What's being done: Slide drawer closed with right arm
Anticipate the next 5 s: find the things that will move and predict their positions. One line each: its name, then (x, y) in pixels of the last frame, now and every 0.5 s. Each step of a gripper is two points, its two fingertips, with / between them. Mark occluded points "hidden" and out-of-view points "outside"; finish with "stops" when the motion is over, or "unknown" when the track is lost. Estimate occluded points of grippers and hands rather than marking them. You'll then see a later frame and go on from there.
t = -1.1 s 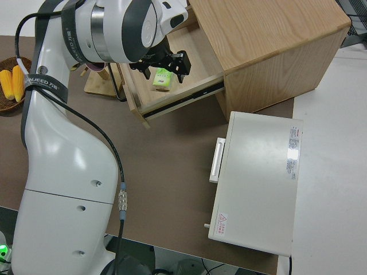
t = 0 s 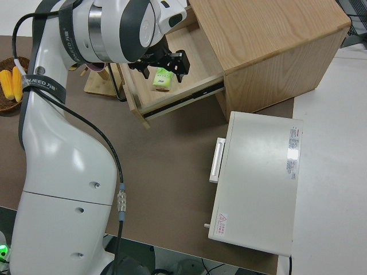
wooden drawer with black handle: (165, 66) (165, 66) (165, 66) (165, 66) (165, 66) (165, 66) (166, 66) (170, 65) (175, 63) (185, 59) (193, 55)
small green carton: (163, 78) (163, 78) (163, 78) (163, 78) (163, 78) (163, 78) (164, 78) (170, 75) (177, 72) (196, 64) hidden
black robot gripper: (146, 78)/(179, 81) (154, 81)/(171, 83) (157, 84)/(159, 84) (123, 83)/(126, 82) (89, 82)/(92, 80) (87, 86)/(90, 84) (96, 92)/(100, 90) (109, 90)/(113, 88) (123, 87)/(127, 86) (145, 82)/(148, 80) (162, 79)/(166, 77)

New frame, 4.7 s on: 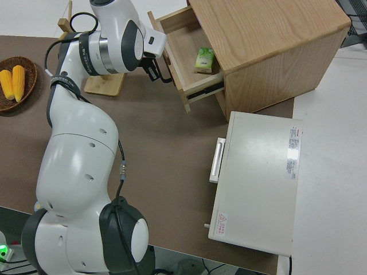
wooden drawer with black handle: (190, 57) (195, 54) (201, 50) (205, 47) stops
black robot gripper: (155, 80)/(158, 78) (169, 78)/(172, 76) (183, 76)/(186, 74) (196, 74)/(199, 72) (189, 74)/(193, 72) (183, 73)/(186, 71) (176, 73)/(180, 72) (169, 79)/(173, 78) (163, 84)/(165, 83) (160, 89)/(163, 89) (162, 95)/(165, 95)

